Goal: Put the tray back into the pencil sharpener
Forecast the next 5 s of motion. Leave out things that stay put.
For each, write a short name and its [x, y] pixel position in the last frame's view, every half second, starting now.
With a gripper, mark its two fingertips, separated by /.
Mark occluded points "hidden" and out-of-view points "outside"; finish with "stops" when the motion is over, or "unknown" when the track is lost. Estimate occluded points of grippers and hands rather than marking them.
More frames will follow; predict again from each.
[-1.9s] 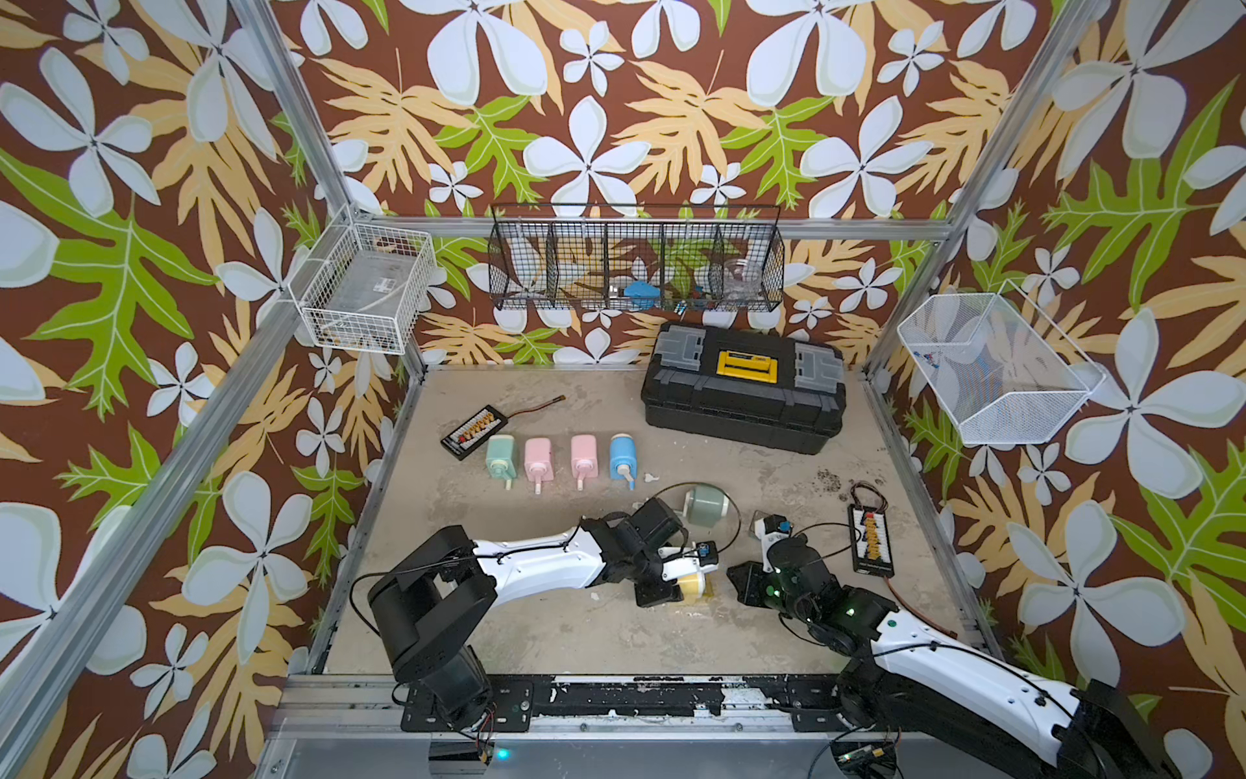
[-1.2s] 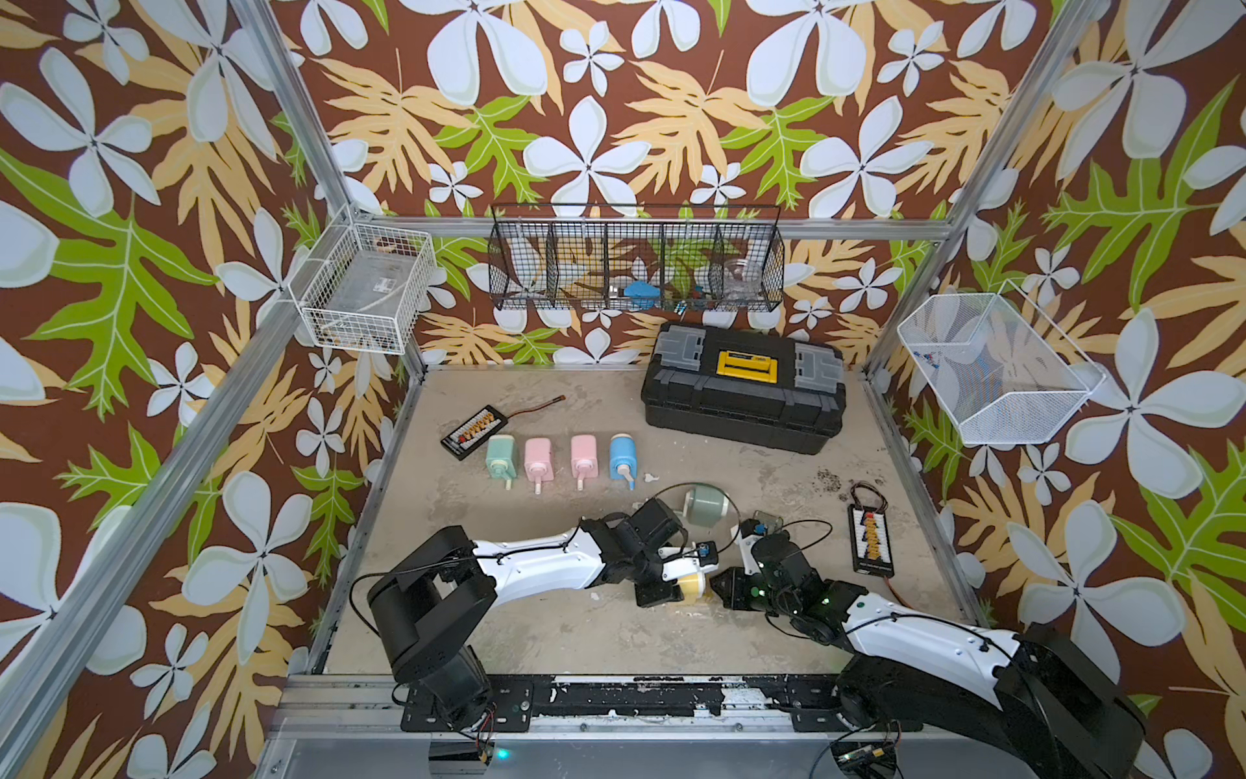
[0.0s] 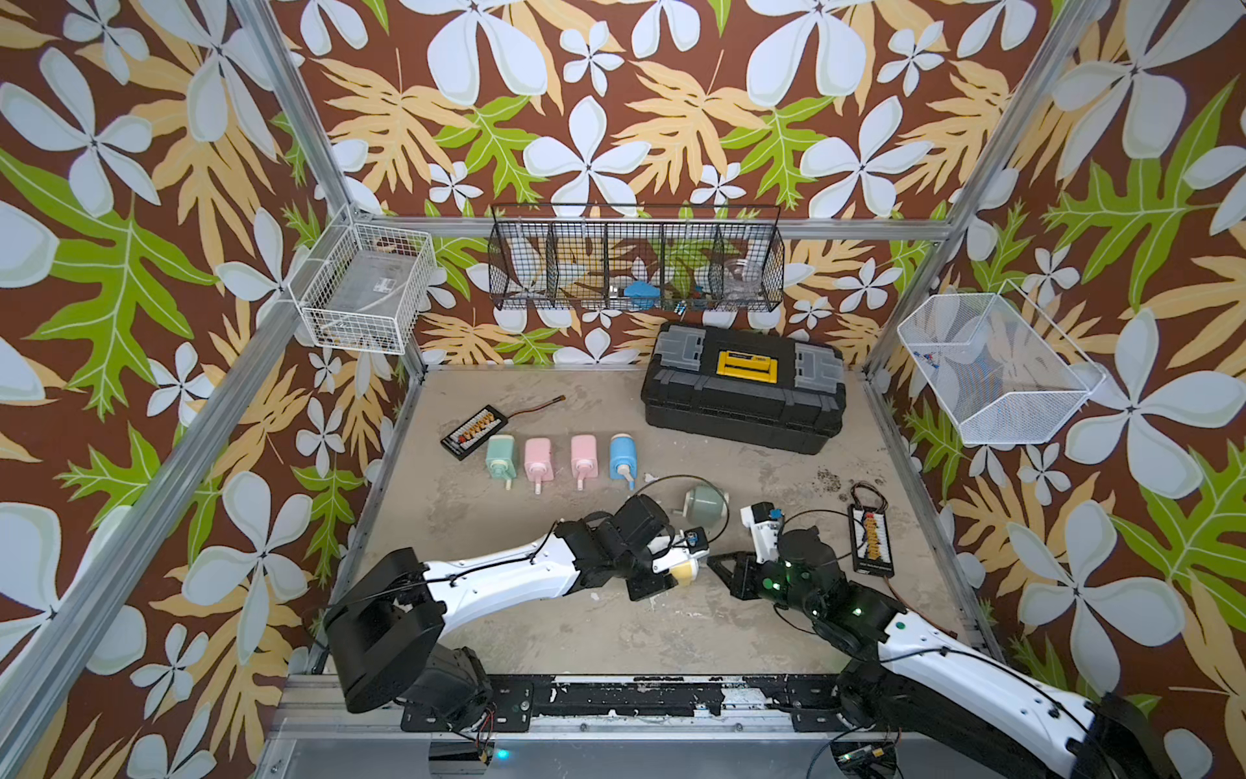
yellow pencil sharpener: [679, 567] [662, 499] hidden hidden hidden hidden hidden hidden [658, 464] stops
clear yellow tray: [689, 565] [668, 493] hidden hidden hidden hidden hidden hidden hidden hidden hidden
robot's left gripper: [668, 557]/[675, 584] [643, 491]/[666, 509] [647, 460]/[675, 463] [653, 457]/[678, 456] [654, 461]/[677, 461] [651, 465]/[673, 466] [649, 467]/[671, 468] [644, 464]/[678, 467] [632, 444]/[680, 447] [611, 452]/[656, 462] [608, 460]/[651, 479]
robot's right gripper: [708, 561]/[712, 561] [749, 539]/[754, 539] [754, 542]/[758, 542] [757, 542]/[762, 542] [760, 544]/[765, 545] [760, 545]/[766, 545] [760, 545]/[765, 546] [759, 547]/[764, 547] [758, 546]/[765, 547] [775, 541]/[785, 544] [780, 529]/[790, 534]

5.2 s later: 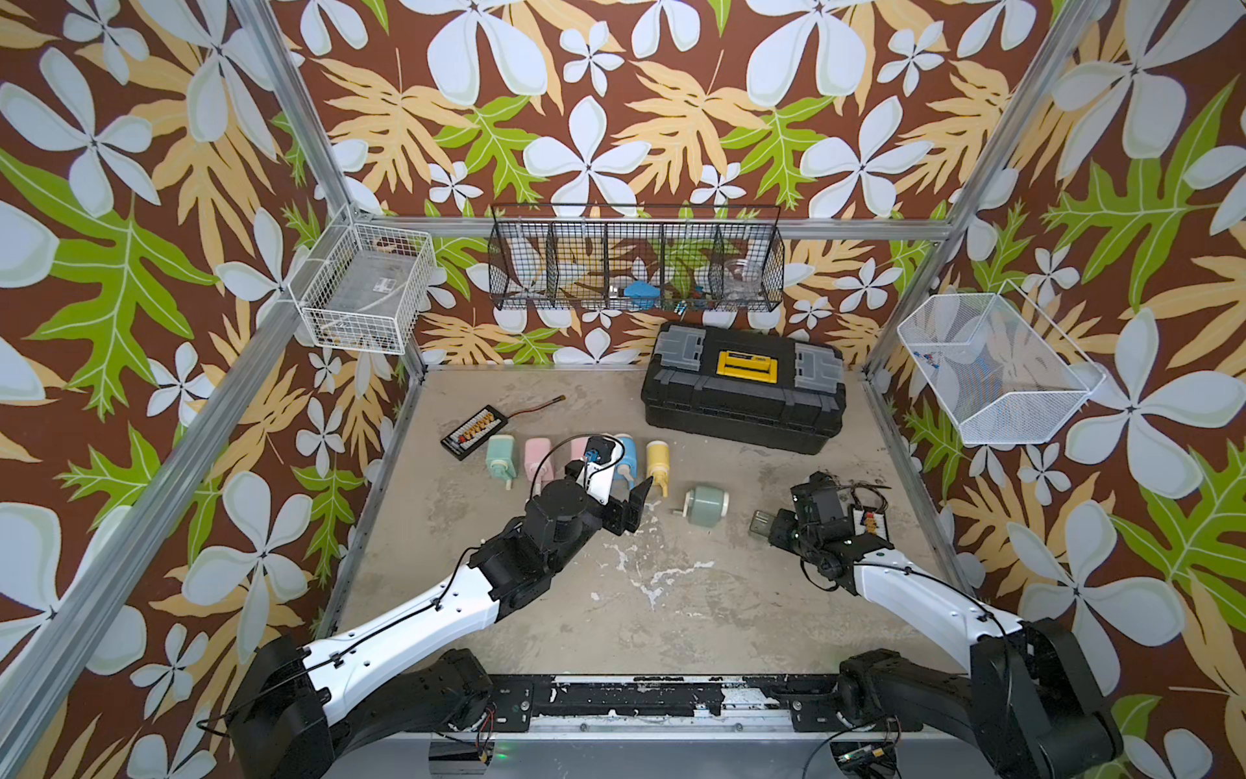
clear grey-green tray: [765, 524] [759, 541] [752, 558] [746, 575] stops
robot's left gripper: [607, 458]/[649, 479] [607, 457]/[649, 479] [607, 457]/[649, 479] [612, 461]/[652, 483] [614, 464]/[653, 487] [622, 468]/[659, 495] [680, 472]/[700, 521] [715, 477]/[717, 523] [716, 481]/[715, 517] [709, 495]/[706, 524] [701, 498]/[700, 526]
robot's right gripper: [779, 525]/[788, 528] [778, 526]/[781, 527] [779, 525]/[779, 525] [760, 571]/[760, 571] [760, 578]/[760, 578] [754, 565]/[763, 565] [770, 542]/[778, 543] stops

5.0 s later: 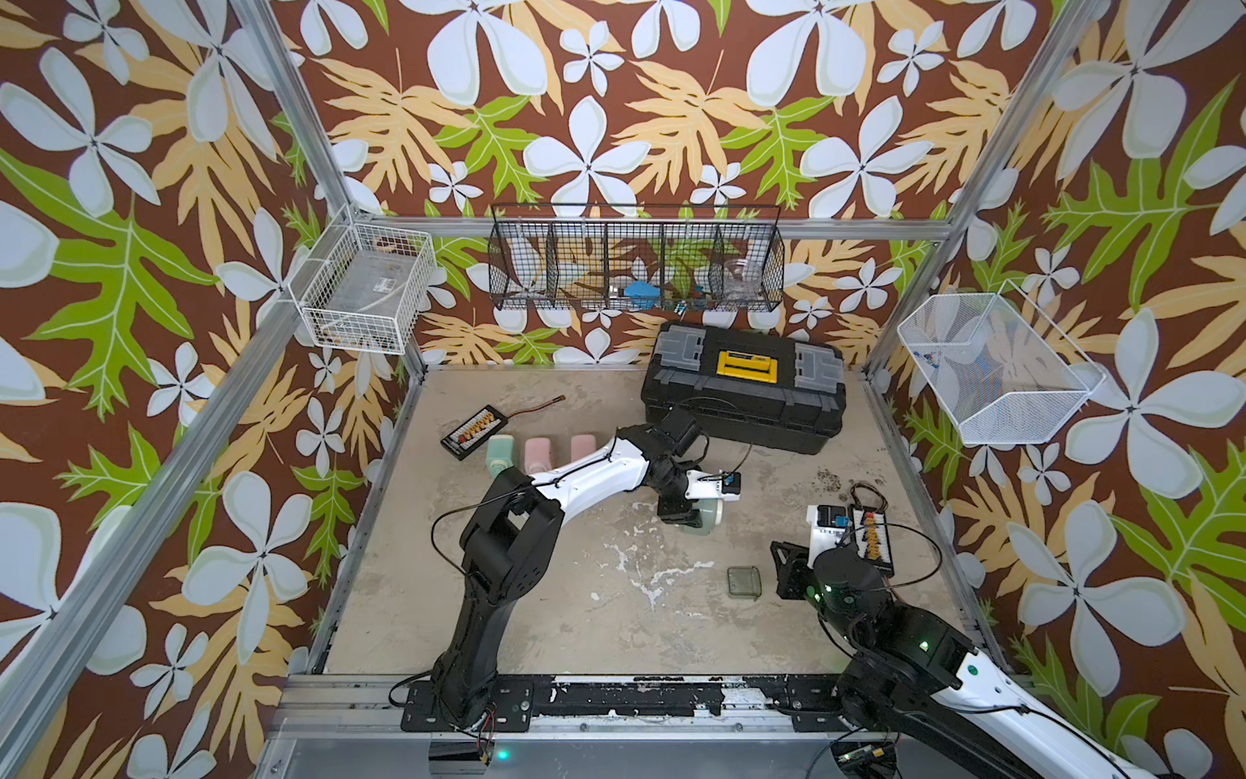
sage green pencil sharpener: [699, 510] [668, 553] [682, 569] [697, 584] [705, 583] stops
robot's left gripper: [701, 498]/[700, 526] [669, 535]/[670, 567] [673, 556]/[678, 590] [696, 566]/[699, 601] [702, 566]/[705, 599] [705, 565]/[709, 598] stops
robot's right gripper: [772, 545]/[780, 546] [769, 547]/[778, 548] [755, 567]/[764, 568] [757, 571]/[767, 572] [753, 581]/[761, 582] [745, 583]/[749, 583] [737, 583]/[740, 583] [731, 576]/[738, 577] [745, 580]/[749, 581] [726, 592]/[728, 593] [734, 567]/[739, 568]

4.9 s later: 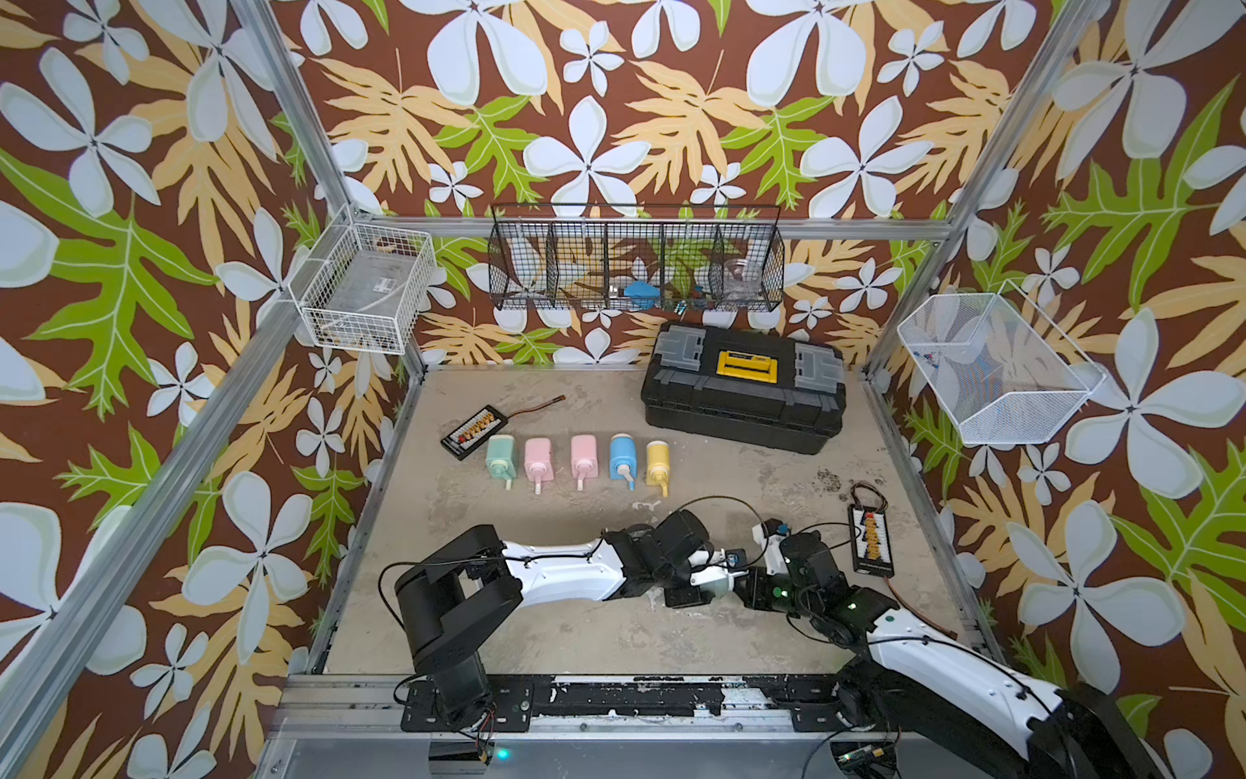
sage green pencil sharpener: [709, 582] [718, 549] hidden hidden hidden hidden hidden [697, 467] stops
robot's left gripper: [706, 560]/[711, 594] [709, 528]/[724, 559] [713, 480]/[740, 499] [697, 461]/[725, 471] [684, 459]/[711, 465] [683, 463]/[710, 469] [680, 459]/[716, 468] [669, 435]/[719, 446] [550, 467]/[605, 463] [457, 487]/[511, 474] [468, 485]/[519, 481]
robot's right gripper: [728, 582]/[732, 583] [775, 537]/[781, 538] [784, 532]/[789, 533] [784, 532]/[790, 534] [784, 534]/[790, 535] [784, 534]/[790, 536] [784, 535]/[790, 536] [784, 534]/[792, 535] [810, 501]/[836, 509] [817, 497]/[859, 505] [806, 475]/[856, 482]

